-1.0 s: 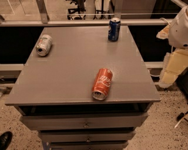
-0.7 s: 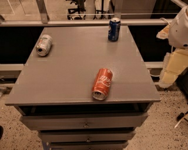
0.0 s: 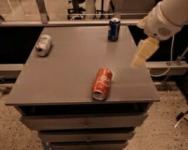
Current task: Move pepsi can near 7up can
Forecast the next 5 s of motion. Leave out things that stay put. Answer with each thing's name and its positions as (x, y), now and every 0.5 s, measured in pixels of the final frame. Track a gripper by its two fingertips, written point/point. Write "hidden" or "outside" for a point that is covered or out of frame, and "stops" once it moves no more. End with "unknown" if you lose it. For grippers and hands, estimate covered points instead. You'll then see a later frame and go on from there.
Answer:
blue Pepsi can: (114, 30) (114, 30) (114, 30) (114, 30) (114, 30) (114, 30) (114, 30) (114, 29) (113, 29) (106, 27) (93, 26)
robot gripper: (134, 66)/(138, 25) (127, 58)/(132, 24) (119, 50)/(127, 23) (114, 44)/(122, 22) (111, 39)/(118, 21) (108, 35)/(115, 20) (107, 32)/(113, 20) (107, 30)/(111, 22) (107, 29)/(110, 24) (100, 28)/(103, 23) (87, 27)/(90, 22)

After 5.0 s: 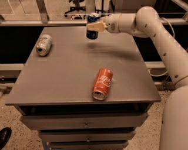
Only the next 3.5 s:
blue Pepsi can: (93, 26) (77, 33) (65, 38) (59, 40) (56, 41) (55, 42) stops
robot gripper: (87, 27)/(90, 22) (72, 34)/(74, 28) (59, 40)/(61, 33) (52, 42)/(54, 36) (50, 44)/(52, 37) (48, 45)/(50, 37) (46, 48)/(50, 34) (58, 46)/(63, 30)

